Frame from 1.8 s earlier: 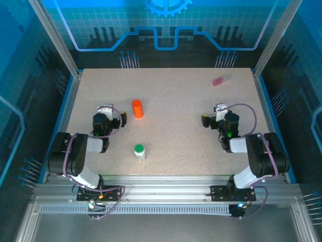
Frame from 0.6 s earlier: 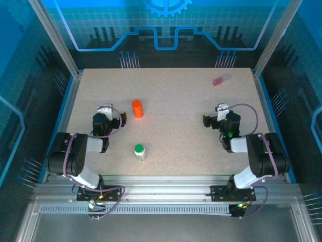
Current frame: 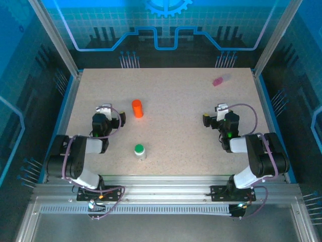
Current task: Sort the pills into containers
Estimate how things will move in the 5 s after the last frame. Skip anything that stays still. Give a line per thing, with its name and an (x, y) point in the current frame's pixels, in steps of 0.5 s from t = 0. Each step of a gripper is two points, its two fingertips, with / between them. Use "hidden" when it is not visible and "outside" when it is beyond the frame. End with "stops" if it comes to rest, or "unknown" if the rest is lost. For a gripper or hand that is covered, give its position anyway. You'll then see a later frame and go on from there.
pink and clear pill organizer: (222, 80) (222, 80) (222, 80) (222, 80) (222, 81) (226, 83) (220, 92) (195, 111) (178, 120) (173, 120) (173, 120)
robot's left gripper: (104, 113)/(121, 113) (92, 113)/(107, 104) (107, 101)/(122, 93) (108, 112)/(123, 105) (109, 114)/(124, 107) (110, 116)/(125, 109) (110, 117)/(125, 109) (114, 116)/(128, 109) (119, 117)/(134, 110) (124, 119)/(140, 113) (128, 116)/(144, 112)
robot's right gripper: (206, 114)/(223, 111) (211, 98)/(230, 98) (215, 73)/(232, 76) (218, 74)/(231, 80) (220, 77)/(229, 83) (221, 81)/(224, 83) (225, 82)/(228, 85) (188, 114)/(190, 116) (176, 115)/(179, 116) (177, 121)/(182, 124) (176, 106)/(182, 107)

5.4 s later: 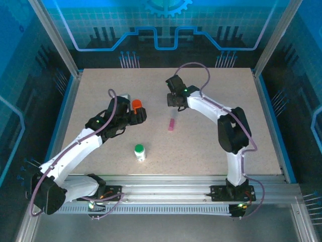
pink and clear pill organizer: (173, 120) (173, 120) (173, 120) (174, 121) (179, 123) (173, 125) (174, 126) stops
robot's left gripper: (127, 116)/(143, 113) (127, 119)/(143, 117) (127, 121)/(143, 118) (127, 121)/(143, 118) (128, 121)/(144, 119) (134, 124)/(149, 123) (141, 123)/(156, 124) (145, 123)/(159, 125) (156, 124)/(169, 126) (164, 127)/(176, 131) (169, 123)/(181, 128)
robot's right gripper: (172, 101)/(179, 100) (171, 111)/(179, 109) (170, 114)/(177, 113) (171, 119)/(176, 119) (175, 120)/(179, 120) (168, 124)/(172, 126) (173, 121)/(177, 124) (178, 120)/(183, 122) (189, 117)/(195, 118) (197, 123)/(202, 124) (194, 123)/(199, 125)

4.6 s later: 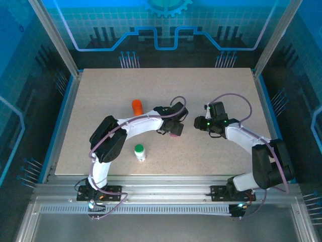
robot's left gripper: (164, 126)/(177, 131) (168, 123)/(180, 128) (169, 123)/(179, 128) (170, 123)/(178, 128) (175, 125)/(179, 128) (172, 126)/(180, 132) (165, 122)/(174, 127) (163, 128)/(172, 132) (167, 131)/(176, 136) (166, 131)/(175, 136) (167, 133)/(174, 137)
robot's right gripper: (196, 123)/(202, 124) (194, 123)/(199, 125) (194, 123)/(199, 124) (194, 123)/(200, 125) (196, 123)/(201, 124) (195, 123)/(200, 124) (184, 116)/(190, 117) (180, 122)/(186, 122) stops

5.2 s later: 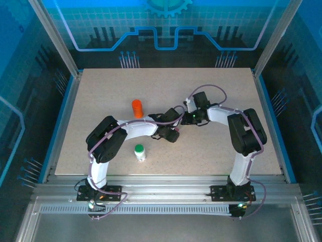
robot's left gripper: (167, 133)/(174, 137) (166, 132)/(173, 134) (165, 133)/(171, 134) (163, 133)/(172, 135) (161, 129)/(170, 132) (157, 129)/(166, 132) (155, 127)/(164, 130) (156, 130)/(165, 133) (161, 130)/(171, 133) (160, 131)/(171, 133) (159, 128)/(171, 130)
robot's right gripper: (179, 122)/(184, 121) (178, 121)/(183, 120) (177, 121)/(183, 120) (179, 125)/(186, 126) (177, 122)/(183, 124) (175, 123)/(181, 126) (174, 124)/(181, 126) (174, 123)/(179, 124) (173, 122)/(178, 123) stops

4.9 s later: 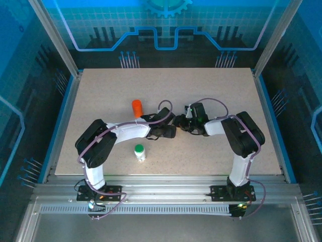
pink and clear pill organizer: hidden (172, 127) (172, 127) (172, 127) hidden hidden hidden (167, 120) (165, 118) stops
robot's left gripper: (160, 131)/(171, 132) (157, 126)/(169, 127) (156, 128)/(168, 128) (159, 131)/(170, 132) (162, 134)/(173, 135) (162, 133)/(173, 134) (164, 133)/(171, 134) (162, 133)/(168, 132) (154, 134)/(163, 132) (151, 128)/(160, 126) (148, 118)/(158, 119)
robot's right gripper: (172, 122)/(175, 124) (173, 122)/(178, 124) (171, 118)/(177, 119) (173, 120)/(176, 121) (172, 120)/(175, 121) (172, 120)/(175, 121) (172, 120)/(175, 121) (173, 121)/(175, 121) (173, 122)/(176, 123) (172, 117)/(178, 117) (169, 114)/(177, 114)

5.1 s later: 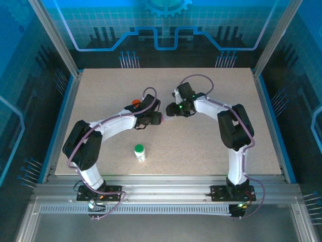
pink and clear pill organizer: (164, 117) (164, 117) (163, 117) (163, 116) (163, 116) (163, 116) (164, 116) (165, 116) (171, 116) (174, 115) (174, 115)
robot's left gripper: (148, 118)/(157, 119) (147, 119)/(157, 121) (148, 118)/(157, 120) (148, 117)/(157, 120) (147, 113)/(156, 115) (146, 110)/(155, 113) (146, 109)/(155, 110) (153, 107)/(163, 108) (145, 97)/(158, 97) (122, 105)/(139, 100) (128, 106)/(141, 103)
robot's right gripper: (168, 114)/(176, 113) (168, 115)/(175, 114) (167, 114)/(173, 112) (167, 114)/(173, 112) (167, 114)/(173, 112) (167, 114)/(173, 112) (167, 114)/(173, 112) (170, 115)/(176, 115) (185, 111)/(191, 112) (181, 101)/(190, 102) (176, 104)/(187, 103)

